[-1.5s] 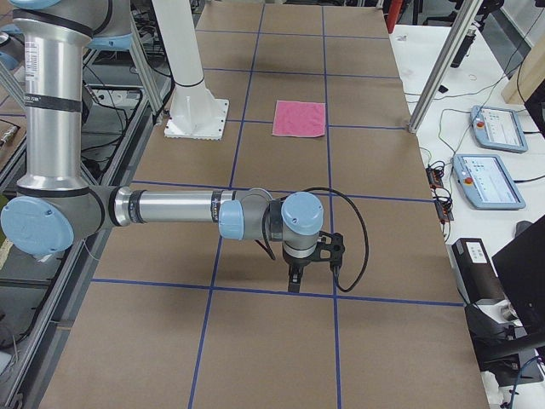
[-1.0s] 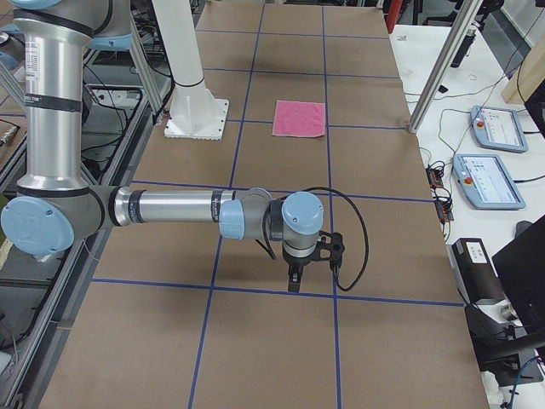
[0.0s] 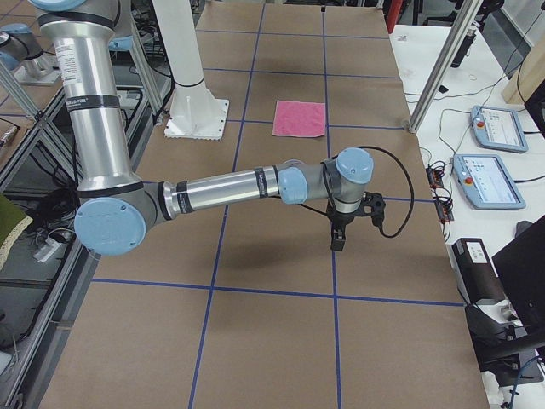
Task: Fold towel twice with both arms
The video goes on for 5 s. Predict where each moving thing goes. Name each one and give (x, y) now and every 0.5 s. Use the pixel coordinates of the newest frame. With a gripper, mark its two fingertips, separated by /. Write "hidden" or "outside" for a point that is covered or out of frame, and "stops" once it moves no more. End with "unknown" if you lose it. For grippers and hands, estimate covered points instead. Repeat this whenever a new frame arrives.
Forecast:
robot's left gripper: (323, 1)/(321, 9) (324, 29)/(322, 36) (306, 59)/(308, 65) (286, 85)/(289, 91) (281, 92)/(284, 99) (279, 95)/(282, 103) (278, 97)/(280, 104) (278, 98)/(280, 104) stops
robot's right gripper: (334, 220)/(334, 246) (345, 176)/(345, 199) (337, 158)/(338, 180) (326, 145)/(324, 166) (323, 143)/(321, 164) (322, 143)/(320, 164) (322, 144)/(320, 165) (322, 145)/(320, 166) (322, 144)/(320, 165) (322, 145)/(320, 166) (313, 132)/(309, 152)

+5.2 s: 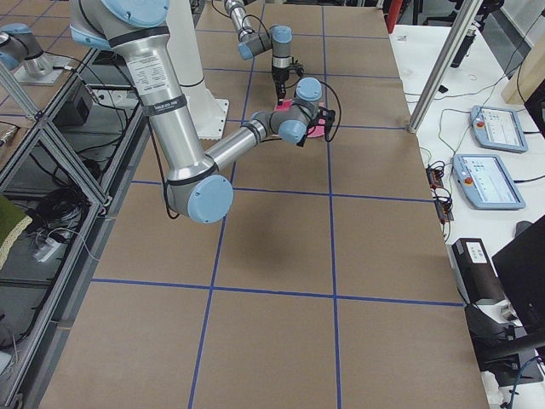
robot's right gripper: (307, 125)/(302, 143) (292, 117)/(287, 134) (285, 113)/(281, 131) (285, 115)/(281, 133) (284, 116)/(279, 134) (283, 118)/(278, 136) (283, 119)/(278, 136) (283, 119)/(278, 135) (282, 121)/(278, 132) (280, 126)/(280, 127) (280, 123)/(280, 124)

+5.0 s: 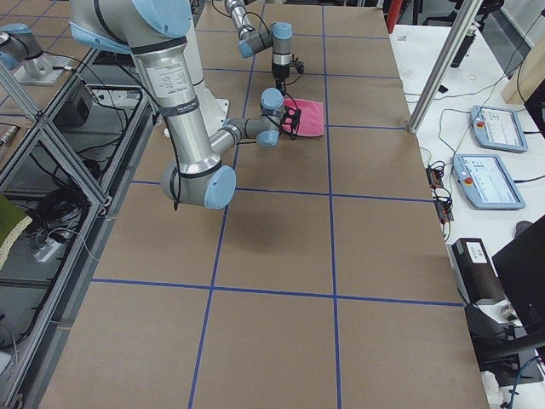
pink and grey towel: (299, 118) (300, 117) (302, 117) (306, 117) (307, 117) stops
robot's left gripper: (279, 101)/(279, 101) (279, 99)/(279, 99) (290, 91)/(290, 91) (293, 93)/(294, 93) (296, 93)/(297, 93) (300, 96)/(300, 96) (305, 96)/(305, 96) (306, 96)/(306, 96) stops
robot's right gripper: (280, 124)/(280, 124) (279, 120)/(279, 120) (283, 120)/(283, 120) (296, 116)/(296, 117) (302, 122)/(302, 122) (304, 123)/(304, 124) (306, 125)/(306, 125) (307, 124)/(307, 125) (308, 124)/(308, 124) (311, 121)/(308, 128) (315, 115)/(307, 132)

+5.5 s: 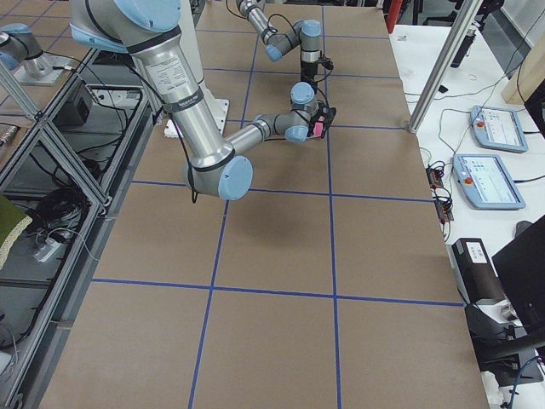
robot's left gripper: (304, 94)/(309, 100) (304, 96)/(311, 102) (303, 99)/(310, 105) (304, 102)/(311, 109) (306, 105)/(313, 112) (308, 108)/(315, 115) (308, 111)/(315, 117) stops
robot's right gripper: (321, 114)/(312, 131) (330, 113)/(321, 131) (334, 114)/(324, 132) (336, 116)/(326, 134) (336, 116)/(326, 135) (337, 117)/(327, 136) stops

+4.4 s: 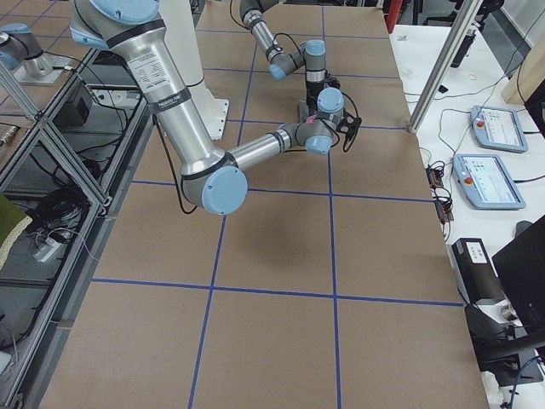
robot's left gripper: (311, 114)/(318, 120) (310, 114)/(318, 120) (311, 114)/(318, 121) (313, 114)/(321, 121) (318, 116)/(325, 122) (325, 117)/(333, 123) (336, 109)/(345, 114) (348, 92)/(358, 96) (352, 78)/(361, 81) stops
robot's right gripper: (338, 121)/(328, 139) (338, 121)/(328, 140) (339, 121)/(328, 139) (340, 121)/(329, 140) (341, 121)/(330, 140) (342, 122)/(330, 141) (340, 121)/(329, 140) (327, 121)/(316, 139) (318, 118)/(309, 134) (313, 121)/(304, 138) (310, 124)/(303, 138)

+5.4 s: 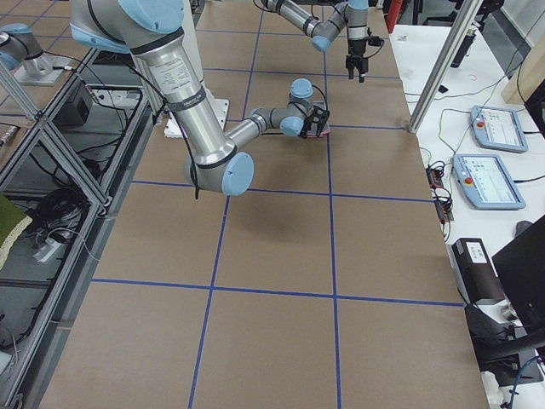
pink and grey towel: (313, 120) (315, 123) (316, 125) (299, 122) (286, 120) (280, 118) stops
robot's left gripper: (350, 77)/(360, 80) (350, 77)/(359, 81) (350, 78)/(359, 81) (350, 77)/(359, 81) (350, 77)/(359, 81) (350, 77)/(359, 81) (347, 77)/(356, 81) (325, 76)/(335, 80) (285, 88)/(295, 93) (260, 95)/(268, 102) (250, 100)/(258, 107)
robot's right gripper: (308, 128)/(304, 135) (309, 130)/(309, 130) (311, 134)/(311, 134) (286, 122)/(286, 122) (263, 103)/(263, 103) (265, 96)/(261, 102) (285, 84)/(275, 100) (313, 94)/(302, 112) (328, 120)/(319, 141) (331, 132)/(323, 152) (331, 133)/(323, 154)

